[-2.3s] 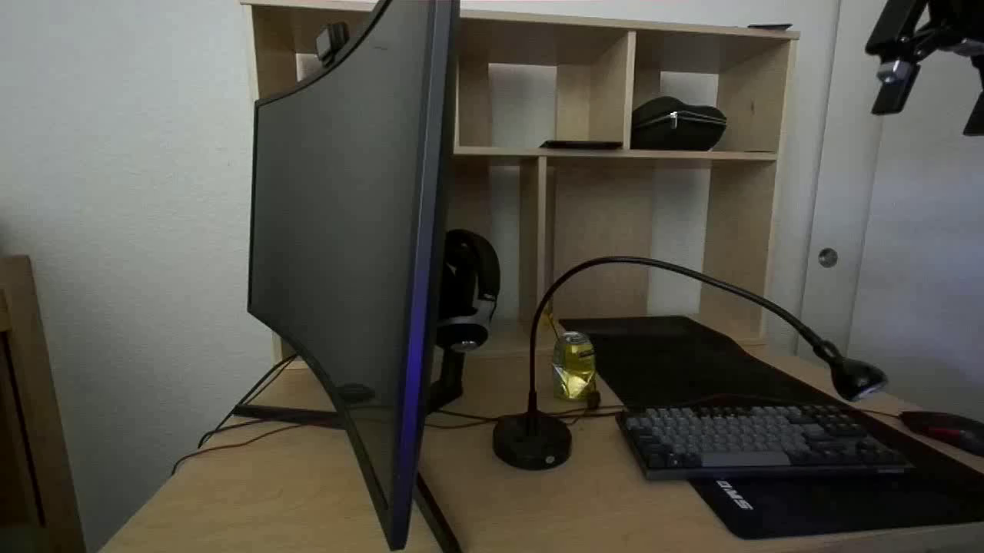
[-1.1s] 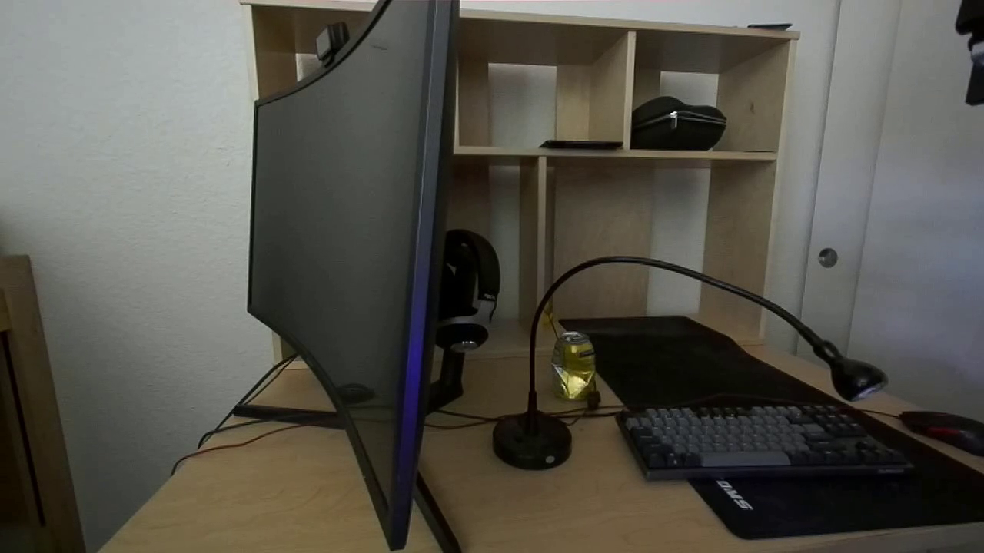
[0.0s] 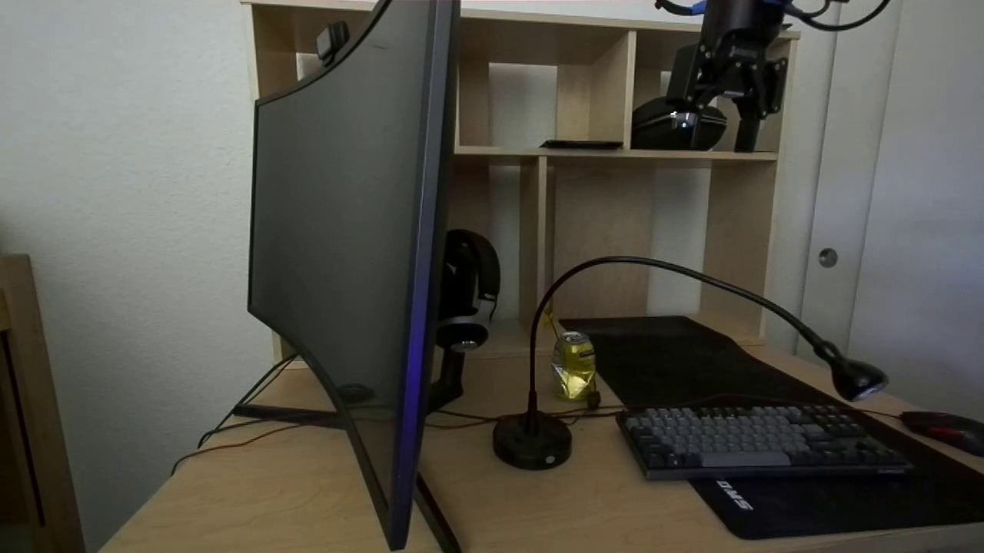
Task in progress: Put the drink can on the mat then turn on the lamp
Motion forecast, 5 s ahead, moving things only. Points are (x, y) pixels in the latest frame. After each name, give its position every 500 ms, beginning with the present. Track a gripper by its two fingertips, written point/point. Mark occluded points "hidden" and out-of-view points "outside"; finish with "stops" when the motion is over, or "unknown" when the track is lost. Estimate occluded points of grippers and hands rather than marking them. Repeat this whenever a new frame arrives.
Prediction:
gripper: (741, 151)/(690, 149) (711, 238)/(657, 238) (669, 243)/(618, 241) (655, 280)/(609, 288) (639, 290)/(594, 297) (622, 317)/(577, 326) (605, 332)/(562, 338) (602, 334)/(559, 341) (594, 341)/(551, 346) (590, 349)/(548, 355) (583, 354)/(557, 358)

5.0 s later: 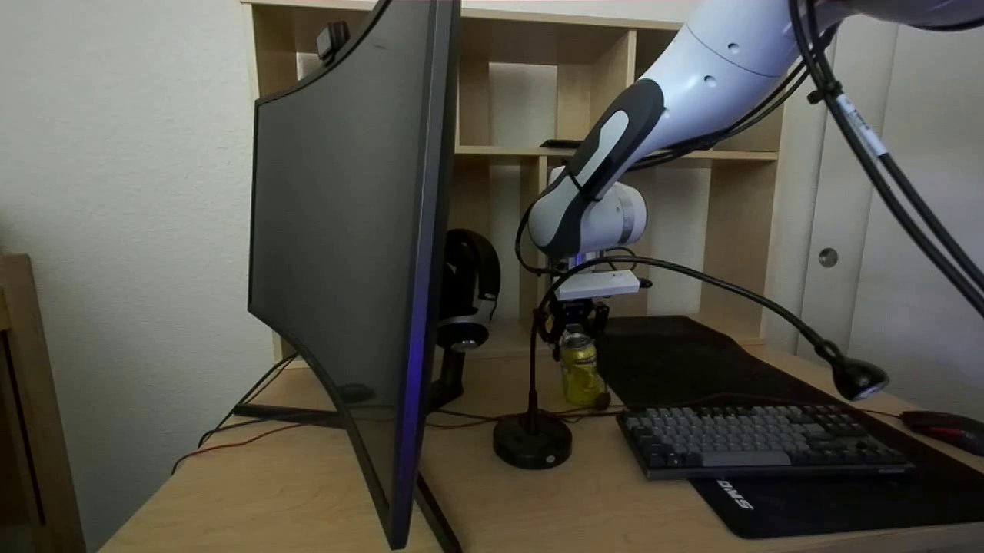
yellow drink can: (580, 370) (574, 373) (572, 373) (572, 373) (572, 373) (572, 373) (572, 373) (572, 373) (573, 371) (580, 358) (628, 319)
gripper: (583, 354)/(557, 358) (580, 356)/(568, 357) (617, 331)/(581, 330) (628, 313)/(580, 310) (624, 322)/(575, 319) (602, 336)/(557, 327) (592, 346)/(550, 334) (596, 361)/(553, 349) (588, 362)/(559, 353) (590, 356)/(561, 347) (638, 306)/(614, 294)

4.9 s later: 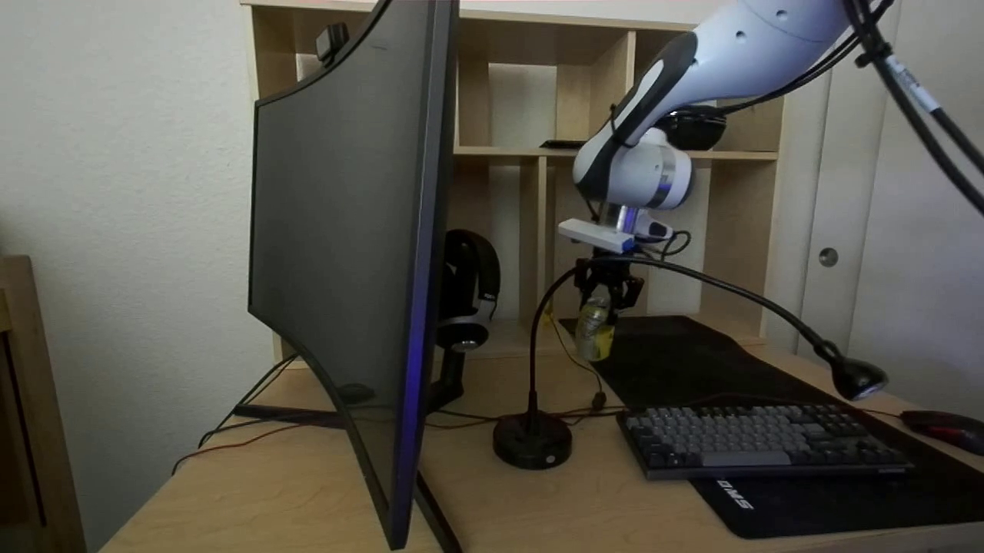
yellow drink can: (597, 326) (715, 300) (735, 311) (747, 325) (747, 336) stops
gripper: (610, 322)/(586, 310) (730, 289)/(701, 281) (765, 298)/(736, 290) (757, 320)/(737, 310) (756, 329)/(737, 318) (757, 337)/(744, 324) (757, 339)/(741, 320) (750, 312)/(733, 291) (739, 279)/(707, 261) (709, 270)/(669, 253) (665, 298)/(622, 282)

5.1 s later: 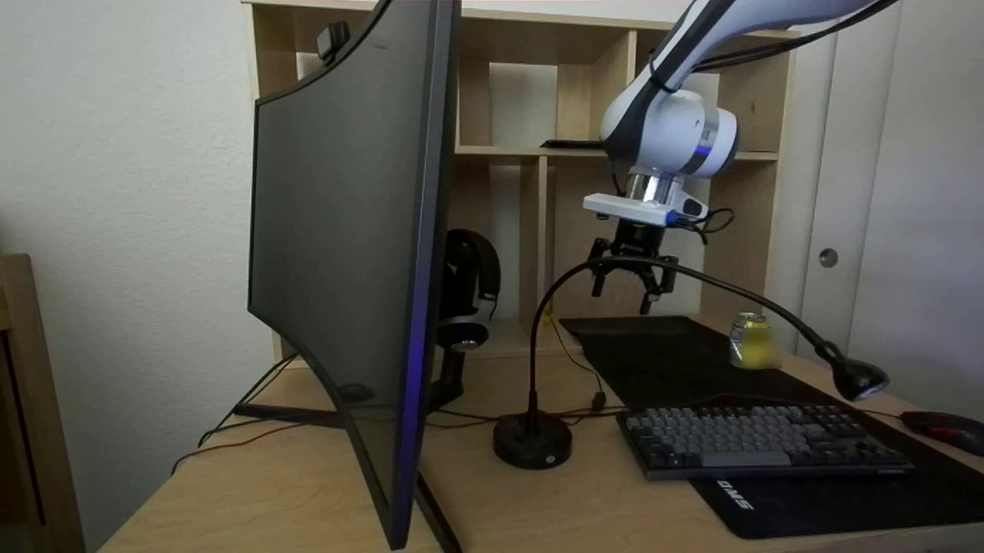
gripper: (644, 312)/(600, 295) (632, 323)/(587, 308) (643, 361)/(594, 347) (647, 376)/(596, 364) (635, 381)/(587, 367) (637, 380)/(589, 366) (636, 377)/(589, 363) (637, 387)/(589, 374) (618, 414)/(572, 400) (630, 400)/(583, 394) (627, 403)/(580, 397)

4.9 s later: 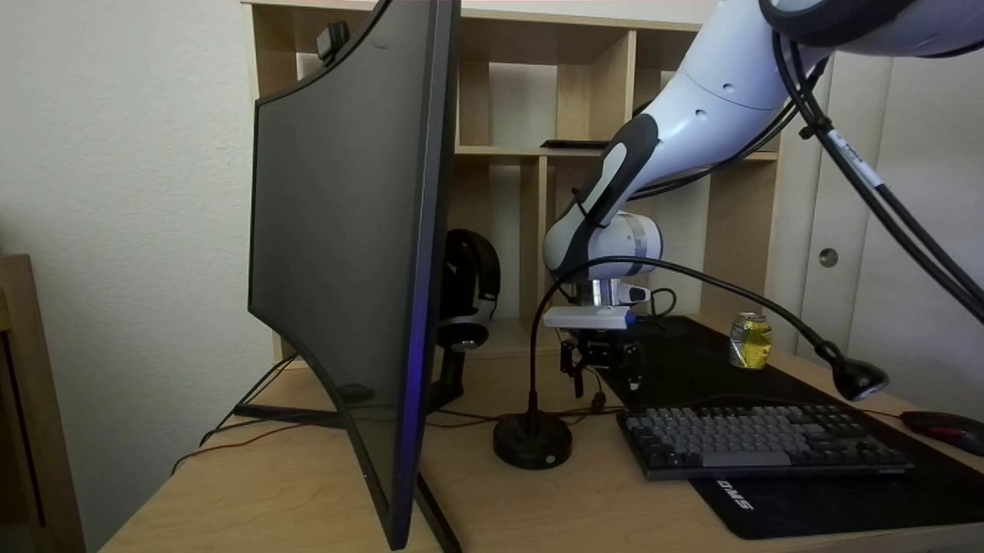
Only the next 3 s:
gripper: (628, 401)/(582, 395) (617, 402)/(571, 394) (612, 405)/(575, 398) (601, 406)/(589, 403) (604, 405)/(591, 402) (616, 372)/(579, 367) unknown

